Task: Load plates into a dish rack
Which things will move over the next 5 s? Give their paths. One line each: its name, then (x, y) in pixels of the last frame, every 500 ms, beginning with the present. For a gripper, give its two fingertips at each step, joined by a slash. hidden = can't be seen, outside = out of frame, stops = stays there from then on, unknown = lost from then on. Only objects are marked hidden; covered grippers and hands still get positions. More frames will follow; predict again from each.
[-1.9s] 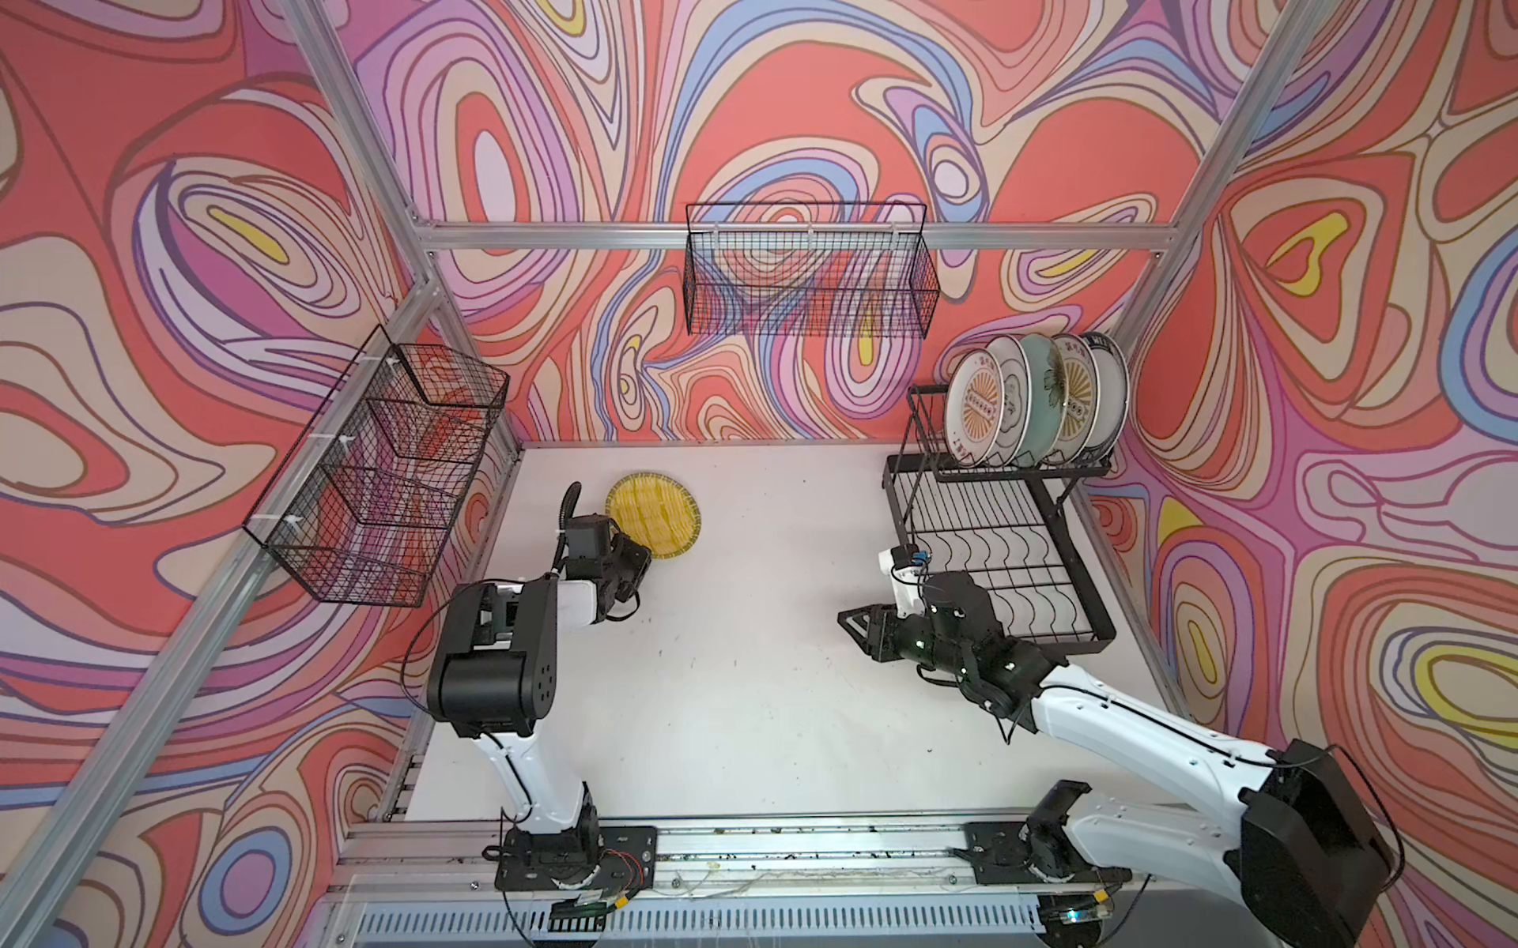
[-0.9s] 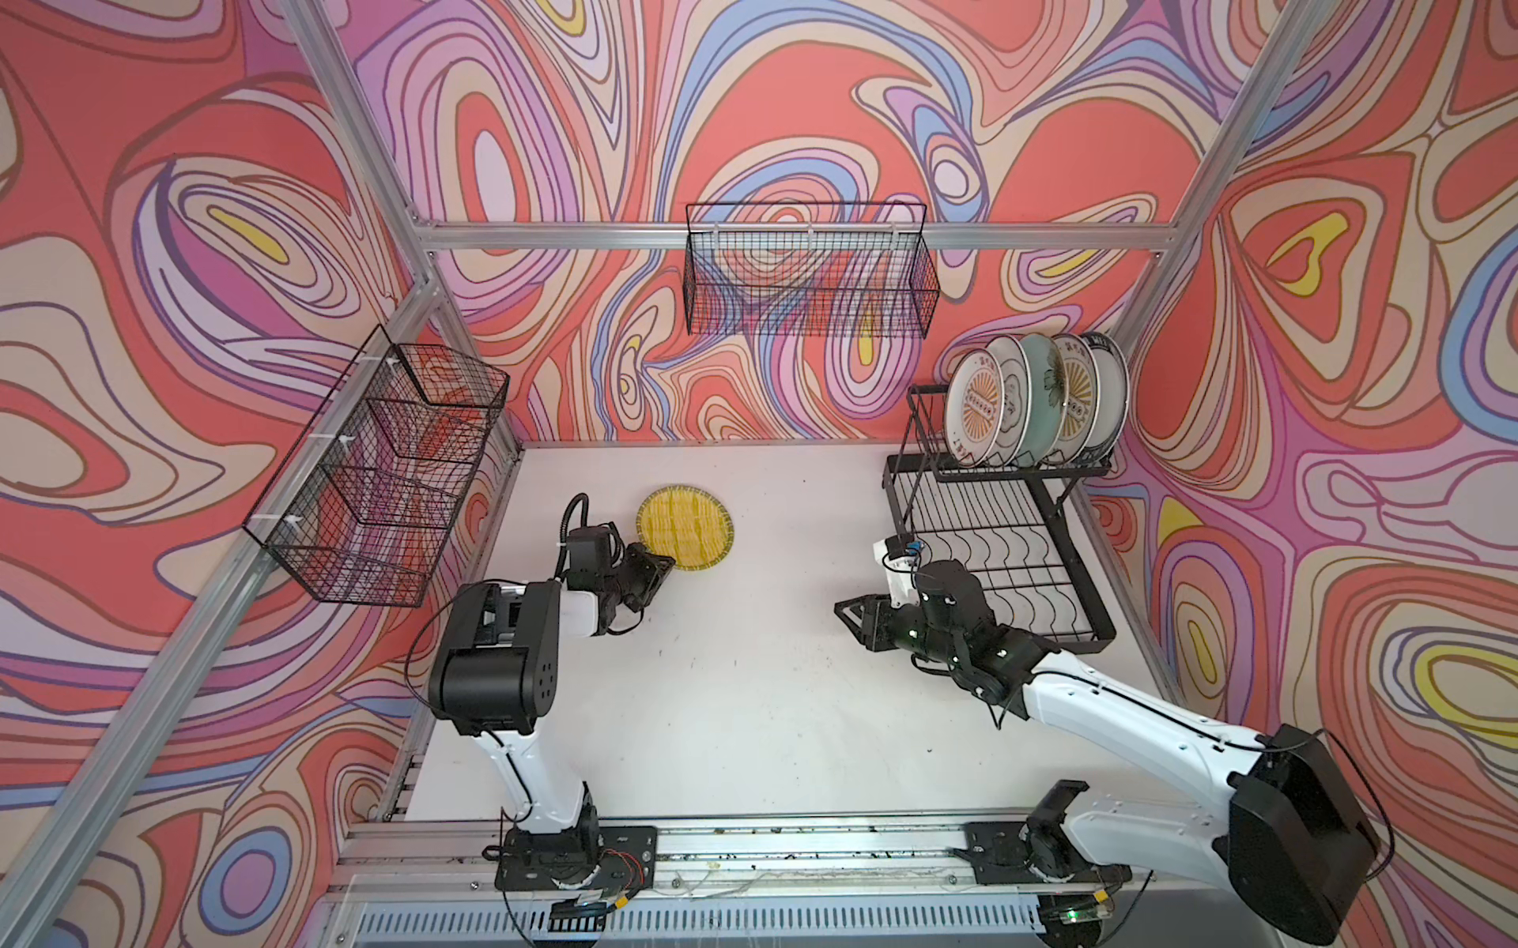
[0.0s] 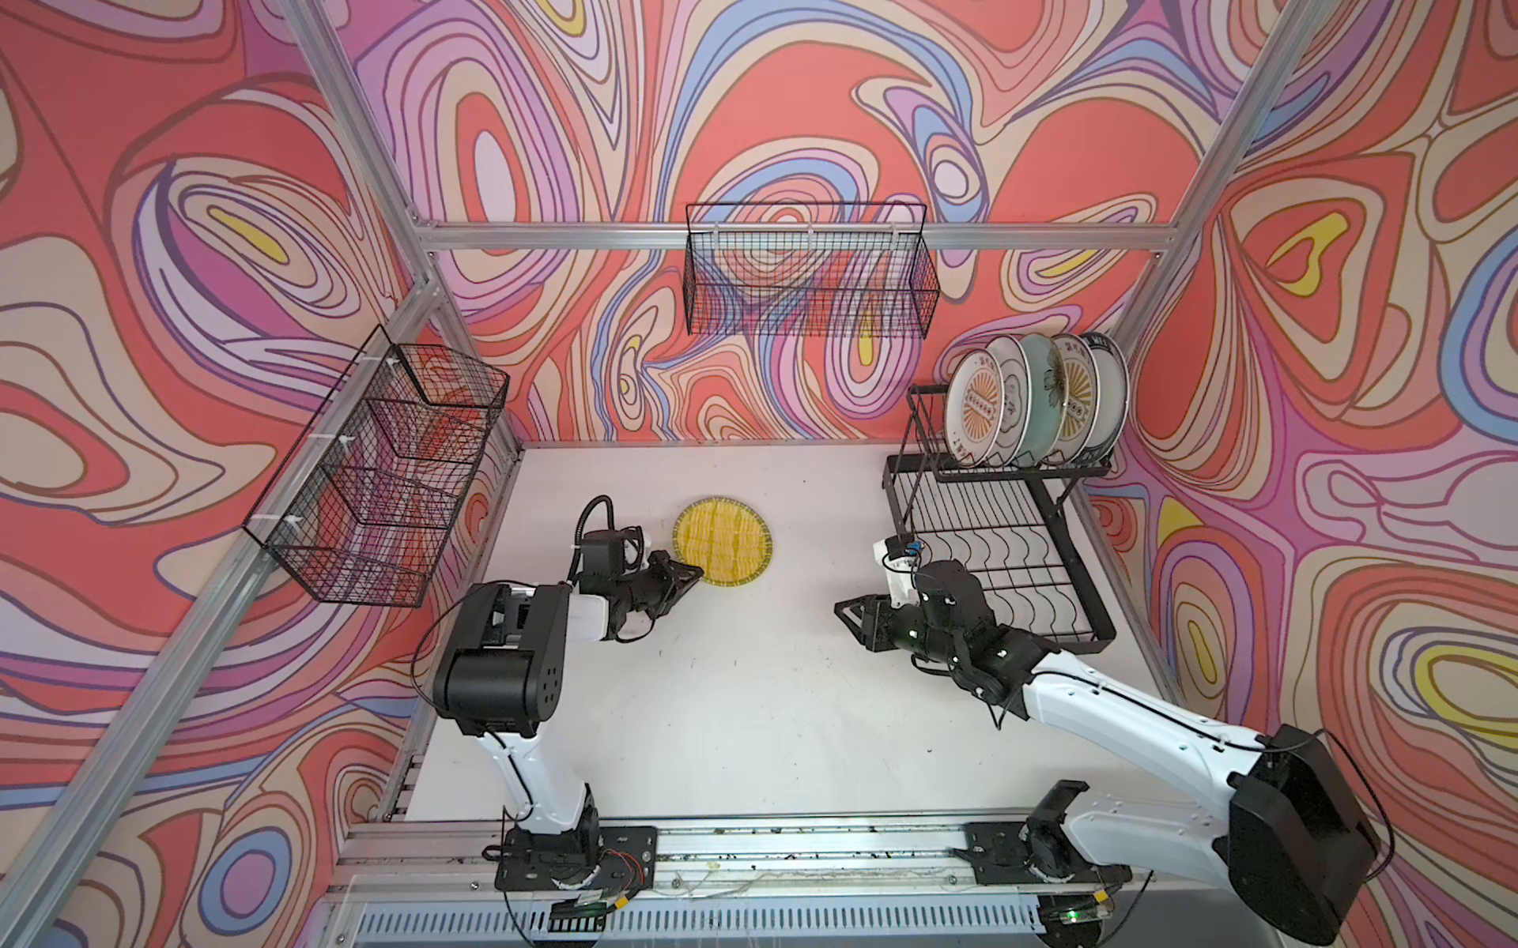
yellow woven plate: (721, 540) (761, 573) (776, 591) stops
robot's left gripper: (701, 574)/(702, 572) (738, 597)/(740, 595) (744, 620)/(745, 619) (743, 624)/(746, 620) (733, 630)/(742, 621) (696, 623)/(711, 614) (667, 633)/(686, 625) (663, 639)/(681, 631) (669, 642)/(686, 634) stops
robot's right gripper: (836, 608)/(849, 607) (839, 608)/(853, 607) (844, 607)/(860, 606) (846, 605)/(862, 605) (847, 604)/(864, 603) (843, 610)/(861, 613) (824, 618)/(841, 622) (814, 607)/(828, 612) (808, 597)/(818, 603) (806, 592)/(811, 596) (807, 591)/(808, 592)

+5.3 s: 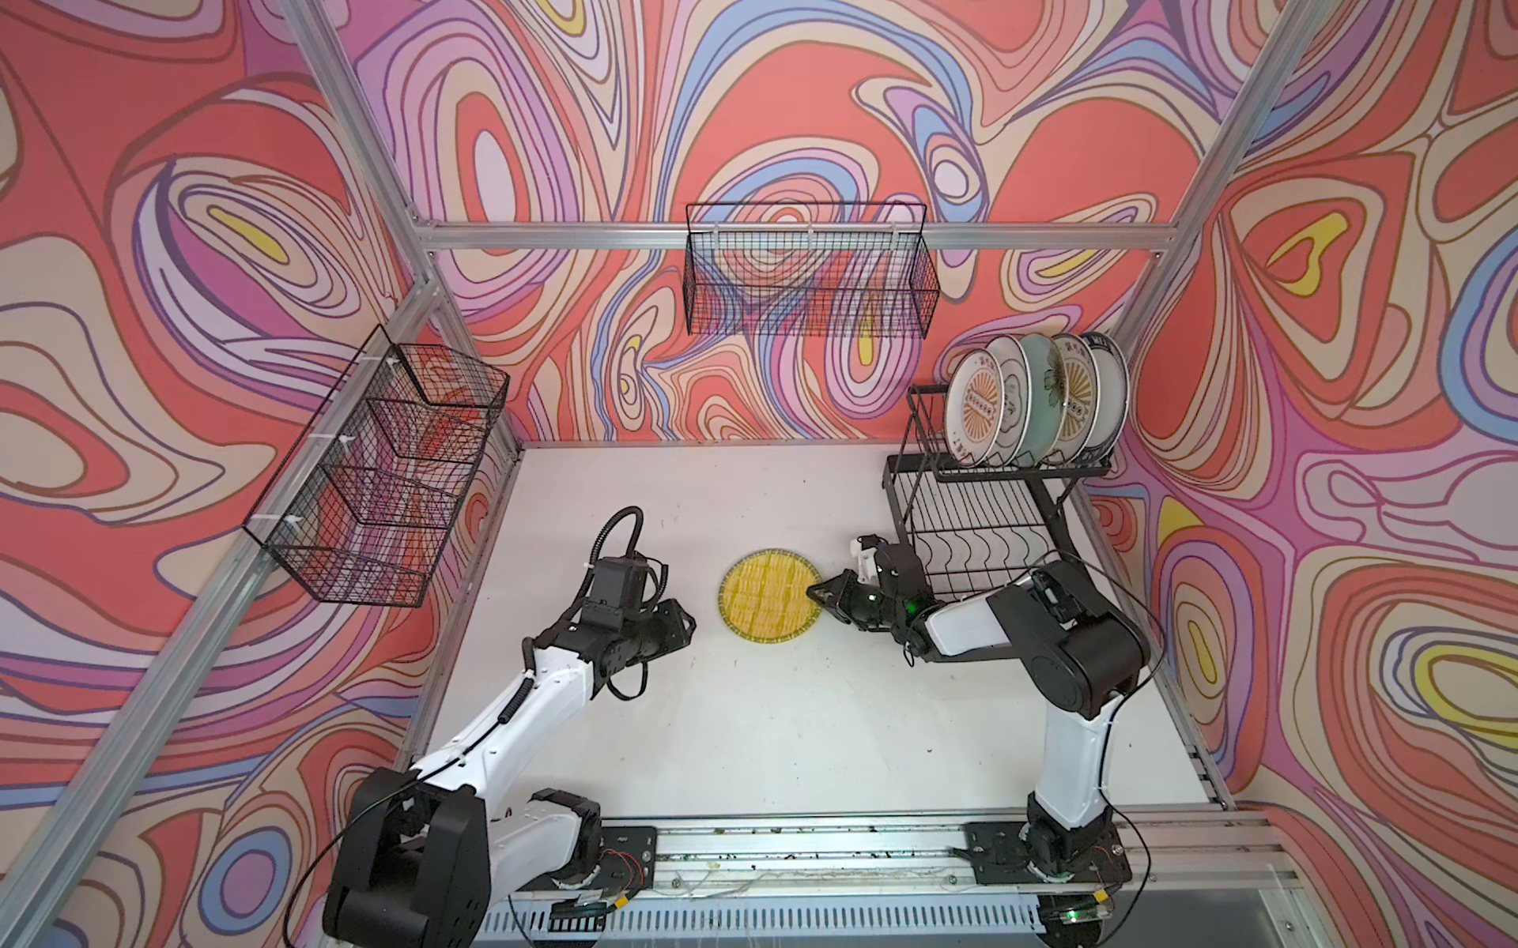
yellow woven plate: (771, 595) (783, 585) (790, 585) (780, 581) (778, 581) (780, 577) (784, 571) (789, 569) (790, 571) (793, 571) (812, 547)
robot's left gripper: (678, 630)/(694, 623) (689, 620)/(705, 613) (708, 594)/(725, 586) (719, 590)/(734, 583) (731, 580)/(738, 577) (737, 574)/(739, 573) (742, 566)/(743, 565) (748, 565)/(749, 564) (748, 566)/(750, 566) (739, 575)/(749, 570) (730, 576)/(741, 572)
robot's right gripper: (809, 592)/(810, 592) (822, 576)/(823, 577) (831, 569)/(832, 569) (821, 565)/(822, 566) (819, 566)/(820, 566) (821, 562)/(822, 562) (820, 554)/(822, 555) (815, 559)/(816, 560) (814, 562)/(815, 562) (816, 565)/(816, 565) (834, 536)/(835, 536)

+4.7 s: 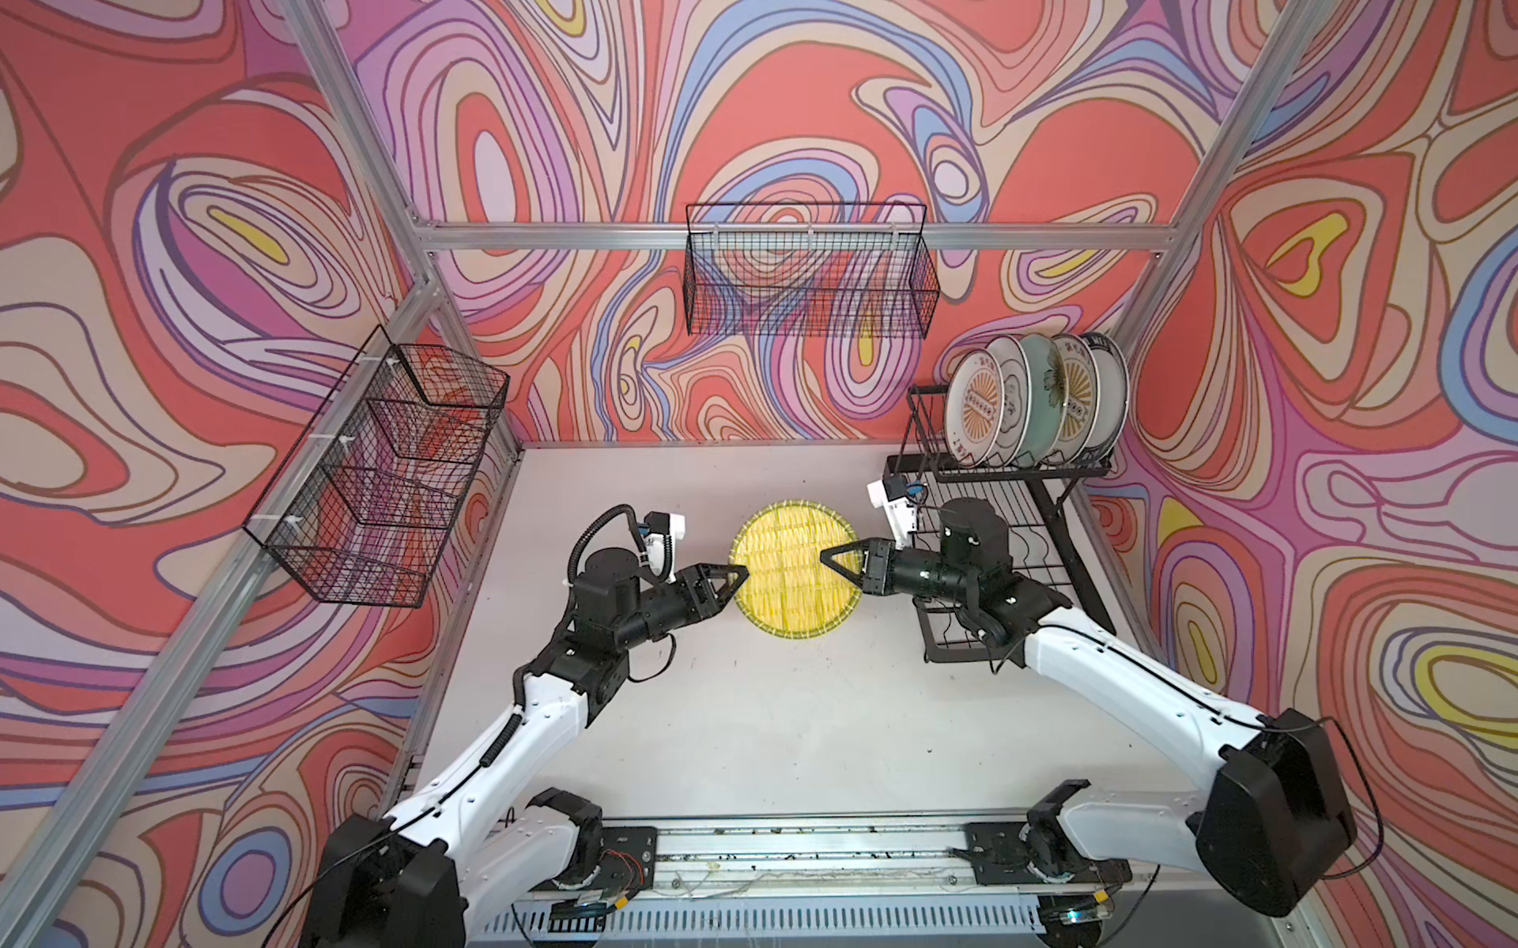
yellow woven plate: (797, 569) (822, 533) (859, 494) (914, 450) (960, 413) (967, 405) (961, 407) (950, 414) stops
robot's left gripper: (736, 576)/(746, 572) (728, 580)/(740, 576) (727, 582)/(738, 578) (723, 583)/(735, 580) (719, 586)/(731, 584) (715, 590)/(726, 588) stops
robot's right gripper: (822, 555)/(823, 555) (845, 524)/(846, 524) (891, 474)/(893, 474) (969, 425)/(971, 425) (988, 408)/(990, 408) (993, 394)/(995, 394) (983, 397)/(985, 397) (970, 401)/(972, 401) (965, 397)/(966, 397) stops

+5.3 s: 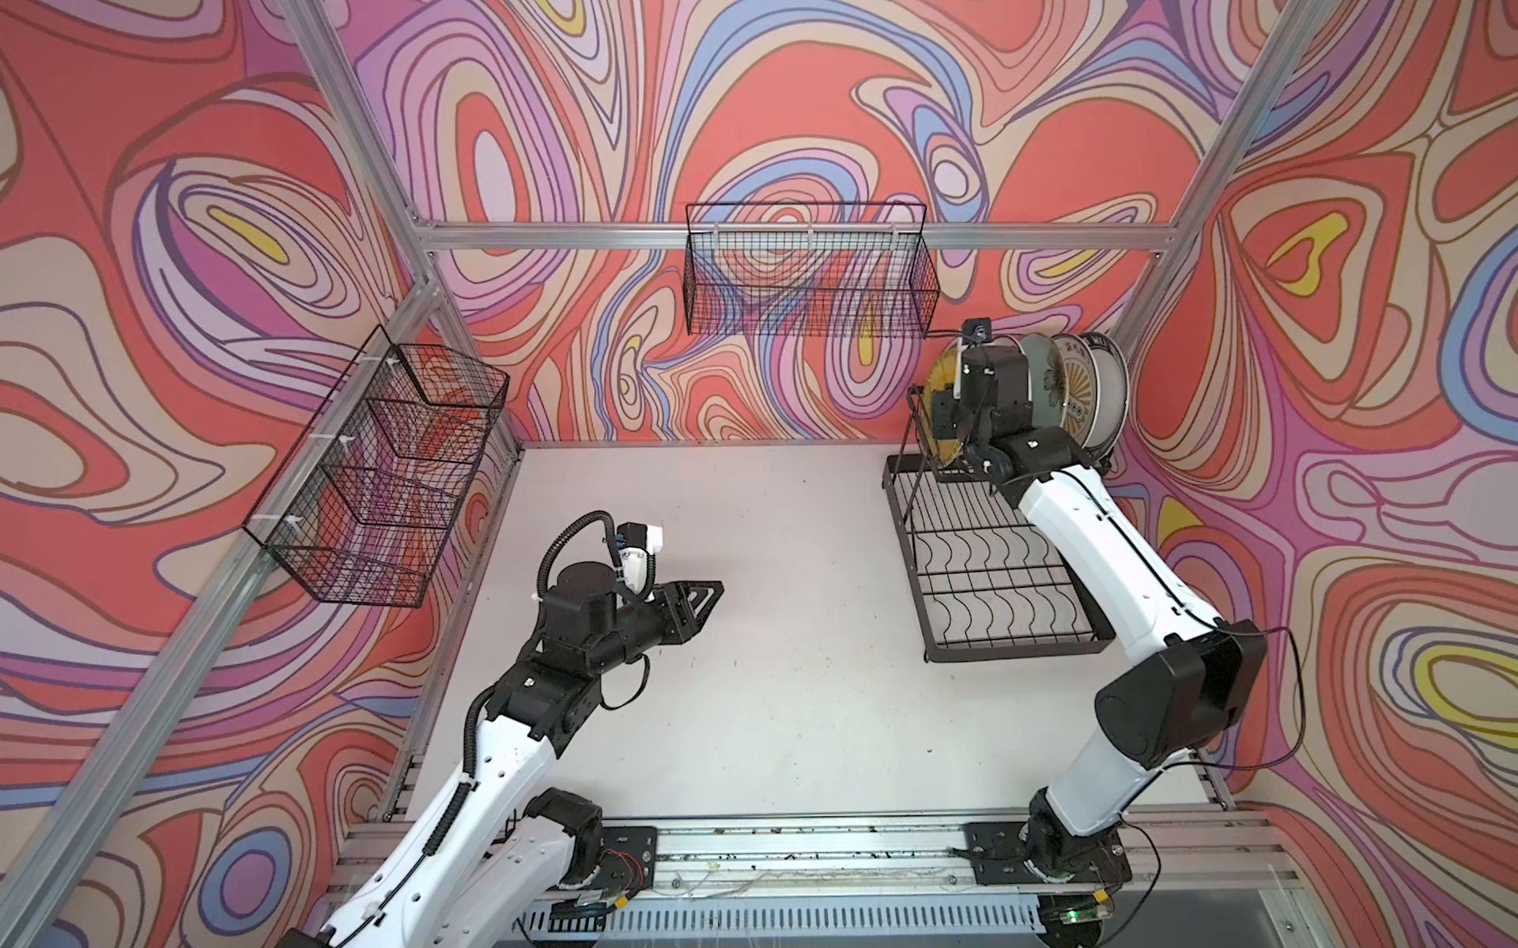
robot's left gripper: (708, 589)/(722, 587) (704, 583)/(722, 581) (695, 572)/(719, 570) (680, 556)/(712, 554) (675, 557)/(719, 554) (643, 587)/(702, 578) (554, 578)/(615, 558) (549, 611)/(607, 596) (582, 579)/(637, 576) stops
robot's right gripper: (955, 391)/(970, 390) (967, 383)/(988, 382) (979, 436)/(1001, 435) (981, 519)/(1005, 520) (973, 583)/(998, 587) (962, 577)/(1022, 591) (967, 561)/(1029, 574) (974, 572)/(1035, 580) (986, 563)/(1041, 575) (967, 545)/(1019, 552) (959, 545)/(1011, 548)

